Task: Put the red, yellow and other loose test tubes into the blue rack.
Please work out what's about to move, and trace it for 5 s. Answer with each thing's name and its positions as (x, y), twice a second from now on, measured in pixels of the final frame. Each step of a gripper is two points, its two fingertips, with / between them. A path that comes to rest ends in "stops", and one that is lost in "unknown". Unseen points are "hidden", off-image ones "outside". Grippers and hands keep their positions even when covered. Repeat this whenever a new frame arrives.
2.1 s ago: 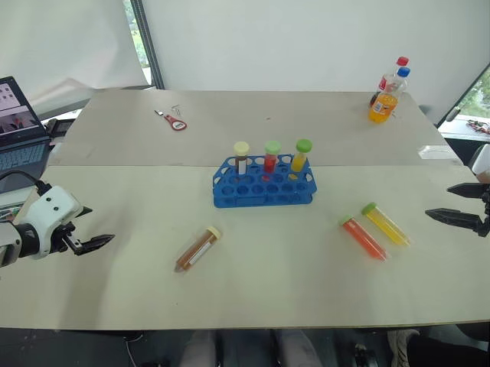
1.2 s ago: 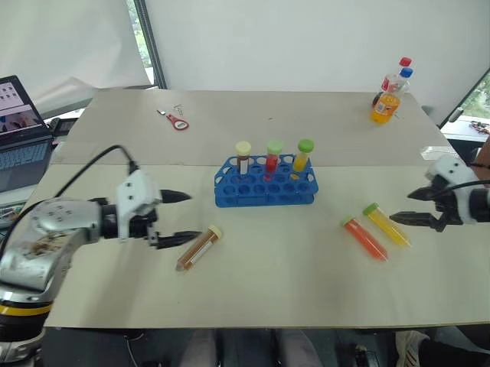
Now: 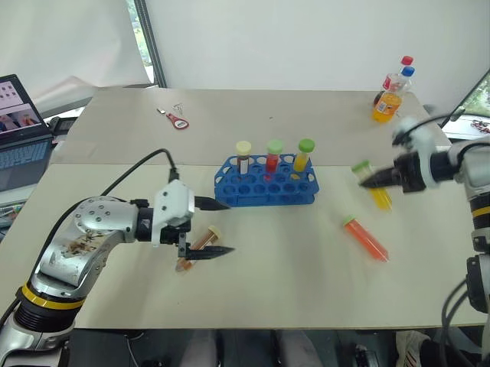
yellow test tube with green cap: (373, 186) (313, 168) (310, 166) (306, 167) (309, 176) (310, 182) (310, 182) (310, 182) (307, 181) (310, 182) hidden
red test tube with green cap: (366, 239) (372, 242) (369, 240) hidden hidden hidden (368, 241) (371, 238) (324, 218) (281, 168) (275, 168)
left gripper: (235, 249)/(231, 208) (234, 235)/(223, 197) (236, 235)/(225, 198) (240, 231)/(228, 195) (246, 220)/(231, 185) (244, 236)/(234, 198) (234, 273)/(237, 226) (237, 275)/(239, 228) (215, 239)/(204, 200) (215, 226)/(199, 192) (220, 226)/(205, 191)
right gripper: (358, 185)/(366, 180) (300, 162)/(316, 154) (299, 158)/(315, 152) (296, 160)/(312, 156) (296, 169)/(319, 164) (315, 198)/(337, 187) (350, 236)/(363, 216) (358, 239)/(358, 216) (313, 222)/(323, 209) (271, 167)/(288, 159) (266, 164)/(282, 158)

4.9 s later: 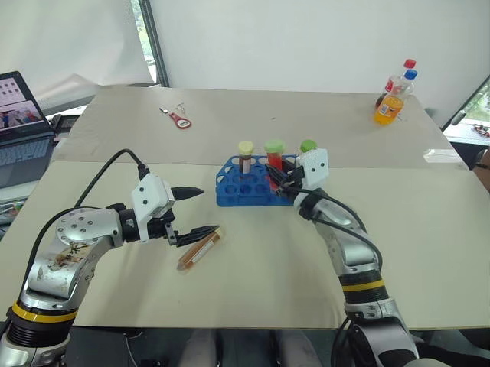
yellow test tube with green cap: hidden hidden (309, 180) (309, 180) (314, 180) (314, 180) (319, 181) stops
red test tube with green cap: (275, 168) (274, 168) (277, 182) (278, 182) (283, 182) (283, 182) (288, 182) stops
brown test tube with cream cap: (200, 248) (200, 248) (199, 248) (200, 248) (203, 246) (201, 244) (224, 179) (256, 166) (268, 167) (268, 167) (260, 174)
left gripper: (220, 226)/(205, 191) (219, 226)/(204, 193) (221, 216)/(204, 185) (200, 216)/(182, 190) (217, 246)/(202, 223) (217, 242)/(207, 227) (239, 178)/(229, 164) (273, 160)/(261, 150) (285, 160)/(272, 151) (283, 159)/(268, 151) (267, 189)/(256, 163)
right gripper: (266, 164)/(283, 158) (265, 164)/(282, 159) (262, 177)/(289, 170) (296, 219)/(316, 190) (293, 258)/(304, 223) (292, 254)/(305, 219) (295, 244)/(311, 207) (296, 236)/(317, 204) (300, 236)/(325, 207) (301, 222)/(332, 201) (313, 206)/(351, 197)

